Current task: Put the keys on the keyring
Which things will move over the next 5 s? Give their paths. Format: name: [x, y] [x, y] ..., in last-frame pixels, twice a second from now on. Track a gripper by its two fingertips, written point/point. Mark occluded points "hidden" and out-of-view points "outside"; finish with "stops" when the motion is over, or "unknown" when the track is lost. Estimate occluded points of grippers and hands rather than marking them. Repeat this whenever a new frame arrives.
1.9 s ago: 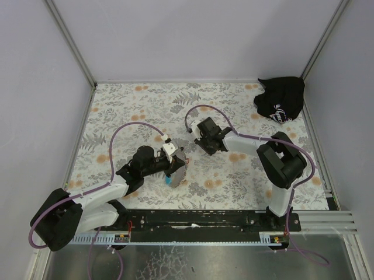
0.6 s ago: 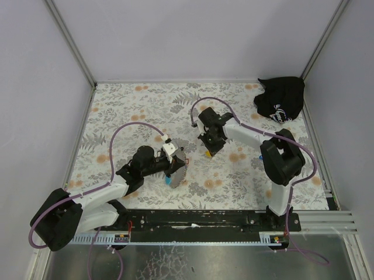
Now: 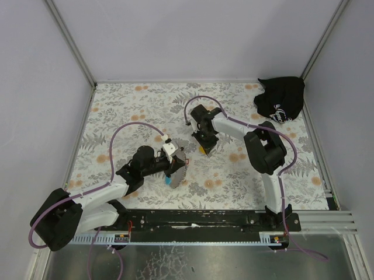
key with yellow tag: [204, 150] [204, 150] [204, 150] [204, 150] [204, 150] [204, 150] [204, 150] [203, 152] [199, 152] hidden [194, 171]
robot's left gripper: [186, 164]/[186, 164] [186, 164]/[186, 164] [187, 164]/[187, 164] [187, 164]/[187, 164] [187, 164]/[187, 164] [187, 164]/[187, 164] [187, 164]/[187, 164] [187, 164]/[187, 164] [187, 164]/[187, 164] [189, 168]/[189, 168] [190, 171]/[190, 171]
robot's right gripper: [207, 153]/[208, 152] [208, 151]/[211, 149] [208, 156]/[211, 153] [207, 157]/[210, 155] [206, 155]/[209, 152] [206, 155]/[208, 153] [207, 153]/[207, 153] [206, 154]/[206, 154] [199, 151]/[199, 151] [196, 162]/[196, 162] [196, 169]/[196, 169]

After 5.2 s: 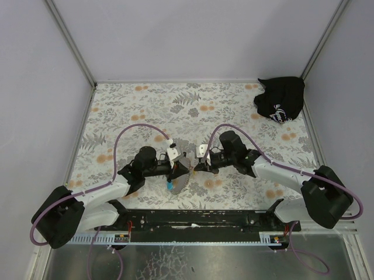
robot's left gripper: [190, 172]/[190, 172] [190, 173]/[190, 173] [190, 173]/[190, 173] [191, 173]/[191, 173] [191, 173]/[191, 173] [191, 173]/[191, 173] [191, 173]/[191, 173] [191, 173]/[191, 173] [189, 172]/[189, 172] [185, 167]/[185, 167] [183, 162]/[183, 162]
robot's right gripper: [194, 169]/[194, 169] [194, 170]/[194, 170] [194, 170]/[194, 170] [193, 170]/[193, 170] [193, 171]/[193, 171] [193, 171]/[193, 171] [193, 171]/[193, 171] [192, 172]/[192, 172] [190, 172]/[190, 172] [189, 170]/[189, 170] [187, 167]/[187, 167]

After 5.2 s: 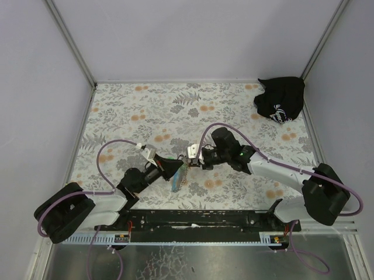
metal keyring with blue handle: [179, 176] [189, 176] [191, 177] [192, 177] [191, 178] [190, 176] [186, 173] [188, 173] stops
key with red tag: [189, 166] hidden hidden hidden hidden hidden [200, 169] hidden hidden hidden hidden
key with green tag: [182, 168] [188, 166] [188, 169] [188, 172] [191, 171] stops
robot's left gripper: [182, 160]/[183, 161] [181, 157]/[184, 160] [190, 158]/[192, 162] [195, 164]/[196, 166] [196, 165]/[196, 165] [193, 161]/[193, 161] [192, 156]/[192, 156] [189, 155]/[191, 156] [192, 154]/[194, 159] [193, 158]/[195, 162] [196, 160]/[197, 161]
robot's right gripper: [189, 165]/[189, 165] [194, 162]/[194, 162] [196, 163]/[196, 163] stops

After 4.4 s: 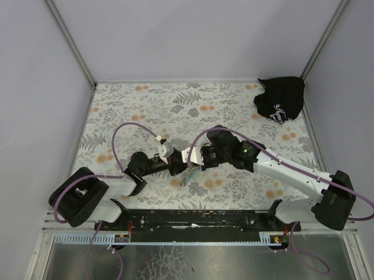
robot's left gripper: [194, 157]/[195, 161] [196, 159]/[196, 161] [197, 162]/[197, 162] [197, 159]/[197, 159] [195, 156]/[195, 156] [194, 155]/[194, 155] [191, 154]/[191, 154] [184, 151]/[186, 153] [191, 156]/[192, 160] [194, 158]/[194, 159] [195, 161]/[195, 161]

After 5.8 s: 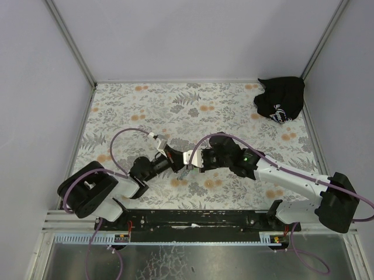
metal keyring with blue handle: [185, 171] [190, 173] [187, 173] [186, 173] [187, 175] [189, 177] [191, 177] [188, 174] [185, 173] [187, 171] [191, 169]
robot's left gripper: [193, 154]/[193, 154] [191, 151]/[192, 152] [189, 151]/[191, 155] [194, 154]/[196, 159] [197, 159]/[197, 162] [197, 161]/[197, 165] [197, 164]/[197, 164] [196, 156]/[196, 156] [193, 155]/[193, 155] stops
robot's right gripper: [196, 159]/[196, 159] [198, 156]/[198, 156] [197, 159]/[197, 159] [197, 160]/[197, 160] [197, 161]/[197, 161] [197, 162]/[197, 162] [197, 162]/[197, 162] [199, 158]/[199, 158] [198, 158]/[198, 158] [199, 154]/[200, 153] [203, 154]/[206, 149]

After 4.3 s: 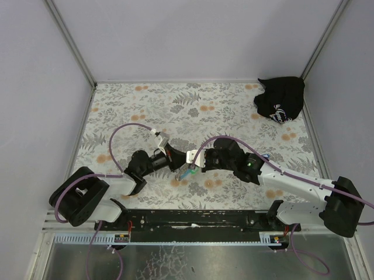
robot's right gripper: [198, 156]/[198, 156] [202, 151]/[204, 147] [207, 153]/[210, 148] [202, 155]/[203, 152] [197, 156]/[198, 153] [196, 158]/[197, 156] [196, 158]/[196, 156] [196, 158]/[196, 156] [196, 158]/[196, 158] [196, 156]/[196, 156] [194, 153]/[194, 153]

